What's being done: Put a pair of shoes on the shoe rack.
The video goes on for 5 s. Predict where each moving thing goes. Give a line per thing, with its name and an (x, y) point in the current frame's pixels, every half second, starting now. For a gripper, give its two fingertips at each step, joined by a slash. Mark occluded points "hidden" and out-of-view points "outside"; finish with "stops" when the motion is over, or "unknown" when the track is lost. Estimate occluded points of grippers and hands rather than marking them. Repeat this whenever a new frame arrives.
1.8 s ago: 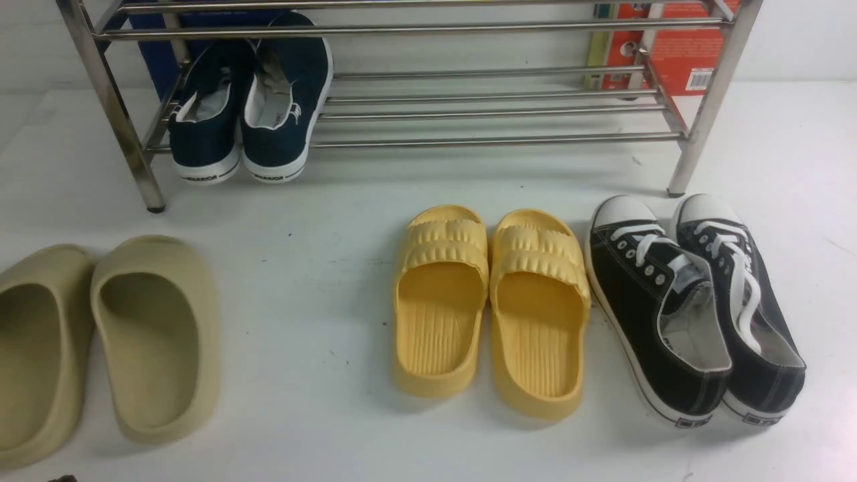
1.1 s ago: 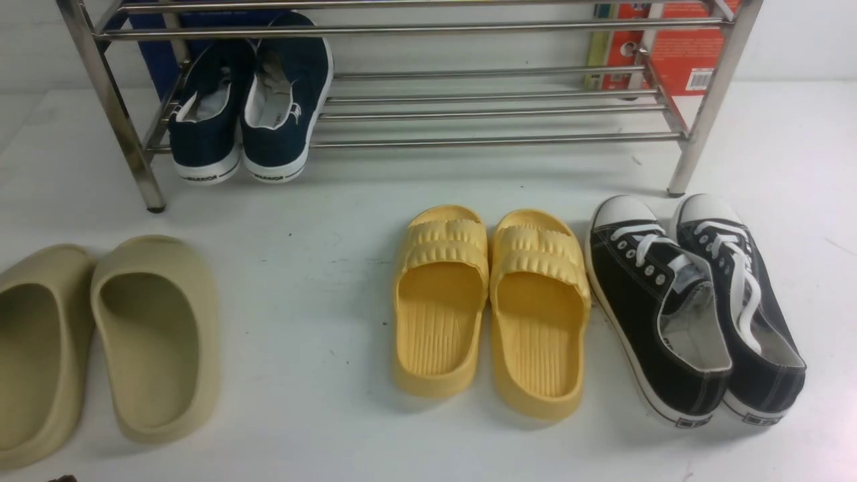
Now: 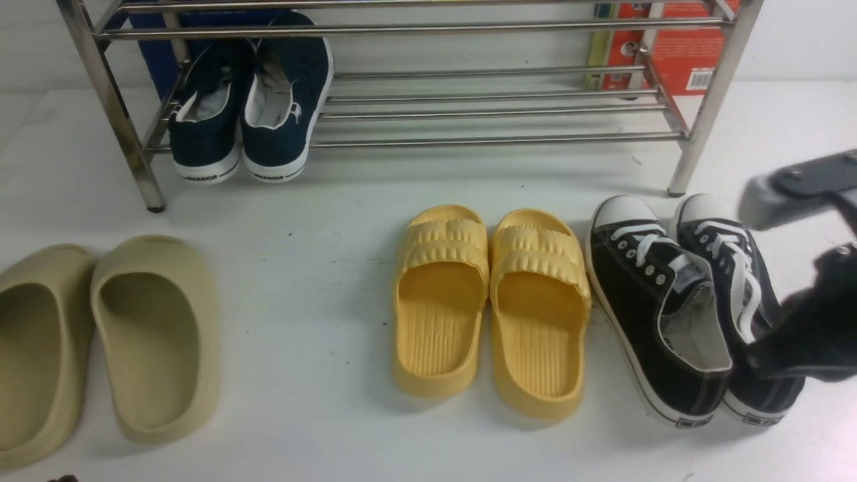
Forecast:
black canvas sneaker: (659, 311) (659, 311) (666, 300) (647, 257) (572, 190) (497, 123) (508, 111) (513, 103) (503, 104) stops
robot's right gripper: (766, 364)/(771, 362) (631, 372)/(680, 345) (647, 383)/(649, 382) (621, 291)/(624, 290) (500, 203)/(503, 202) (470, 153)/(472, 153) (472, 134)/(475, 133) (476, 116)/(490, 112) (469, 105)/(484, 99) (470, 115)/(491, 109) (474, 124)/(477, 123)

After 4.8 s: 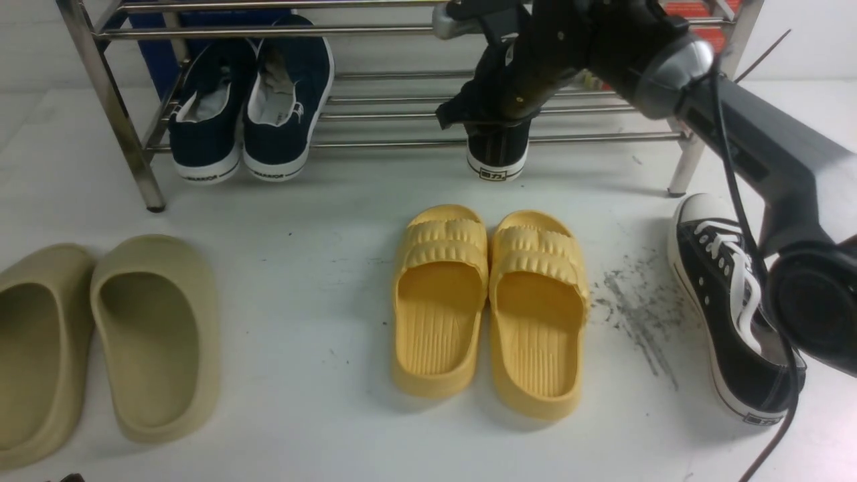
black canvas sneaker: (737, 309) (737, 309) (737, 309) (737, 309) (737, 309) (737, 309) (737, 309) (742, 317) (712, 256) (670, 190) (635, 136)
robot's right gripper: (469, 128)/(488, 121) (476, 124)/(478, 123) (480, 125)/(482, 123) (483, 120)/(498, 108) (503, 89)/(534, 74) (749, 195)/(768, 190) (716, 364)/(779, 358) (721, 372)/(731, 370) (718, 315)/(723, 314) (631, 227)/(635, 226) (614, 164)/(618, 163)

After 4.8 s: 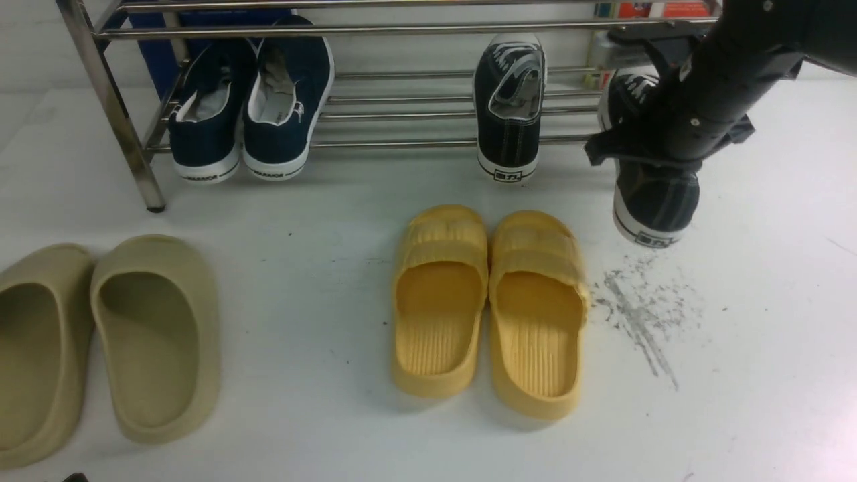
black canvas sneaker: (649, 155) (613, 107) (606, 103) (603, 101) stops
robot's right gripper: (623, 186)/(627, 185) (592, 135)/(596, 134) (581, 131)/(584, 130) (577, 135)/(581, 133) (578, 126)/(584, 124) (579, 104)/(598, 95) (584, 105)/(607, 95) (660, 61)/(681, 53) outside outside outside

